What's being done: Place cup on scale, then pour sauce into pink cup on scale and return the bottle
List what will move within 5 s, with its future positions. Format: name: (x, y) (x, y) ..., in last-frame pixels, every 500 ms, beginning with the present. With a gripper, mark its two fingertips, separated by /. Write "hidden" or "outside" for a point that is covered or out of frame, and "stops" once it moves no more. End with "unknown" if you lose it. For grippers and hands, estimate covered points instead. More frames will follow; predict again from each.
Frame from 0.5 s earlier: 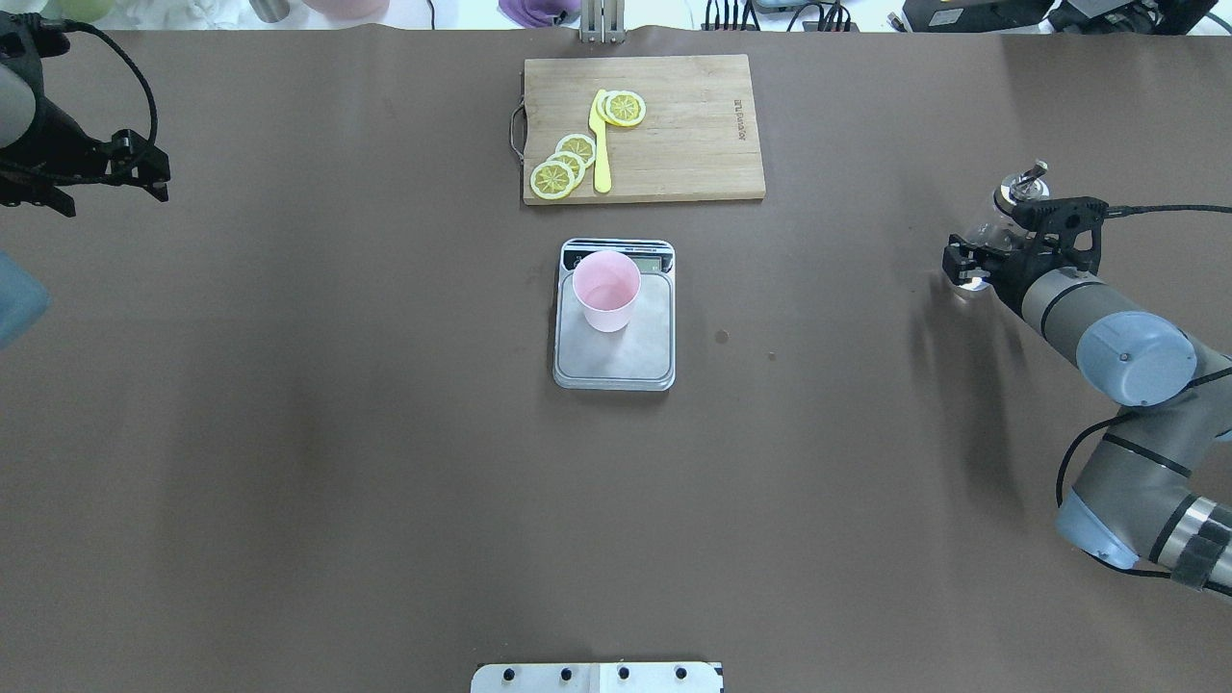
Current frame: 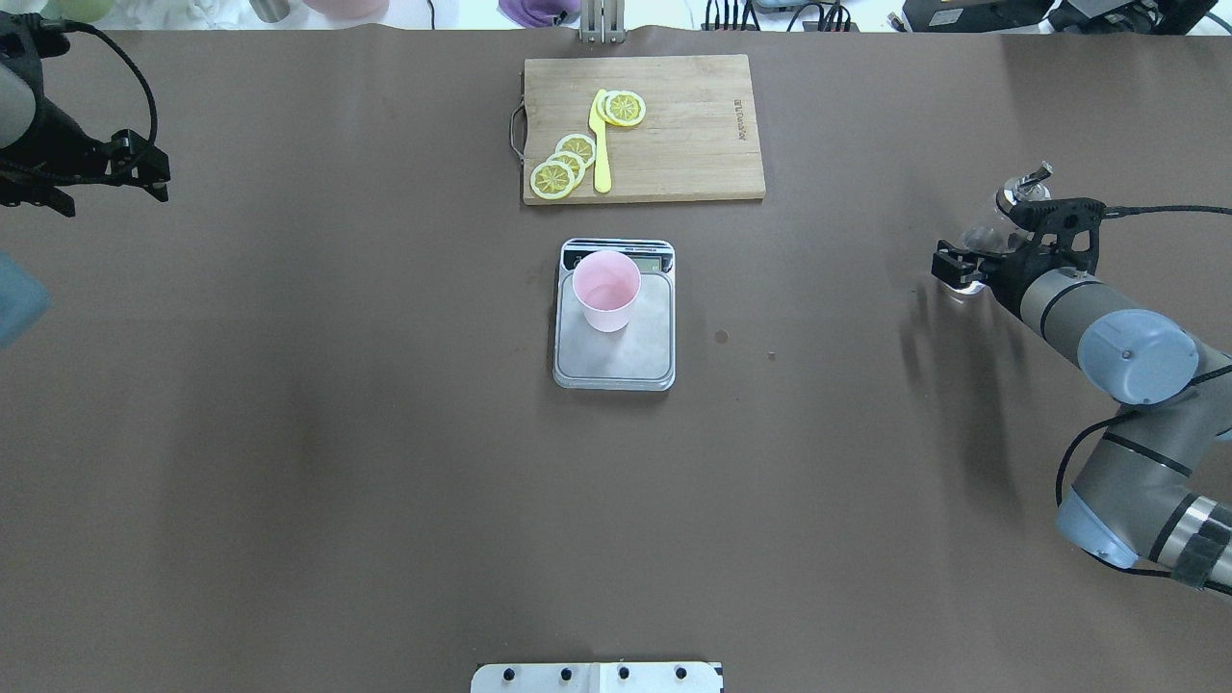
robot's left gripper: (72, 206)/(159, 193) (71, 203)/(158, 191) (70, 204)/(157, 191) (69, 203)/(156, 190) (69, 202)/(156, 189) (43, 179)/(133, 169) outside outside outside outside outside
robot's right gripper: (943, 247)/(1007, 241) (962, 269)/(1029, 263) (1014, 309)/(1083, 302) (1091, 361)/(1160, 355) (1216, 315)/outside outside outside outside outside outside outside

